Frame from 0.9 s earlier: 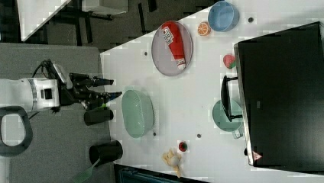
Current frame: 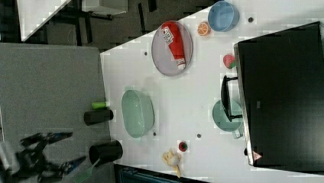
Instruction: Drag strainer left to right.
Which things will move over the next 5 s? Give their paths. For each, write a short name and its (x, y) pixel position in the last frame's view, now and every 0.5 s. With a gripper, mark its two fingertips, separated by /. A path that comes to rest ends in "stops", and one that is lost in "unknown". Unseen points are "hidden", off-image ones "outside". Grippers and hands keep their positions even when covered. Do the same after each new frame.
green oval strainer: (138, 113) (138, 113) (138, 113) (138, 113) (138, 113) (139, 112) (140, 111) (149, 112) (160, 110) (173, 108) (188, 106)
black robot gripper: (72, 134)/(86, 158) (94, 123)/(103, 143) (113, 113)/(119, 131) (125, 108)/(129, 127) (136, 104)/(140, 123) (141, 100)/(144, 120) (143, 97)/(146, 117) (154, 102)/(154, 123) (166, 97)/(166, 120) (180, 94)/(180, 117) (198, 91)/(198, 115)

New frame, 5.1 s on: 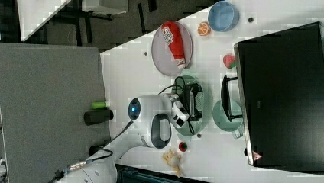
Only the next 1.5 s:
green oval strainer: (191, 106) (195, 108) stops
black robot gripper: (202, 90)/(202, 114) (204, 92)/(206, 115) (194, 95)/(199, 117) (146, 98)/(152, 121)

